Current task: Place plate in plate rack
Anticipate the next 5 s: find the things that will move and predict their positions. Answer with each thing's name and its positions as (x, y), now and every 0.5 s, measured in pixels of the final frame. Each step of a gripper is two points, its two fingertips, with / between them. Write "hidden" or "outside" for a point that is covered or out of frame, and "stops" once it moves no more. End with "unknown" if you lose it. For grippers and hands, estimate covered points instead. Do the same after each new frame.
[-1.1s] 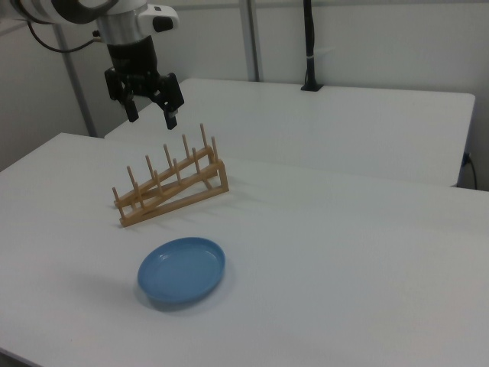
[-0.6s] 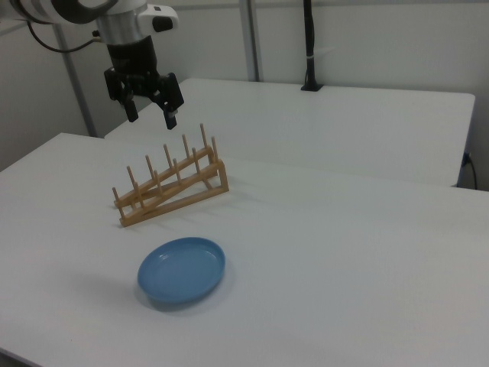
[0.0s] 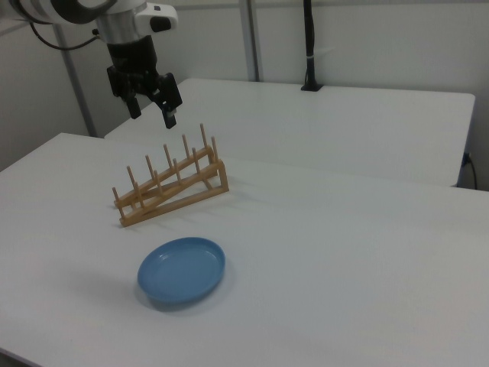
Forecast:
blue plate: (182, 270) (182, 270) (182, 270) (182, 270) (182, 270) (184, 267) (191, 258) (197, 239) (199, 181) (200, 130) (191, 111)
gripper: (171, 126)/(139, 117) (188, 141)/(158, 135) (228, 193)/(199, 190) (250, 243)/(216, 243) (254, 264)/(219, 264) (245, 275)/(218, 274) (231, 272)/(225, 272) (236, 240)/(232, 240) (238, 178)/(235, 178) (215, 117)/(212, 117) (189, 66)/(186, 67)

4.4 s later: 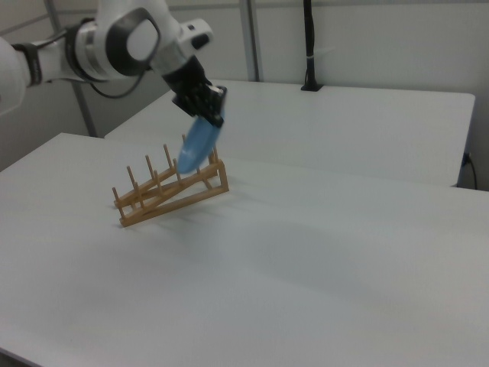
blue plate: (201, 132) (192, 114) (183, 95) (180, 108) (179, 117) (178, 125) (180, 133) (181, 142) stops
gripper: (221, 124)/(218, 124) (191, 70)/(188, 72) (185, 70)/(184, 72) (183, 85)/(181, 87) (176, 94)/(175, 96) (180, 104)/(179, 106) (183, 106)/(175, 114) (182, 90)/(164, 104) (146, 99)/(129, 95) (117, 112)/(106, 98) (139, 124)/(117, 110)

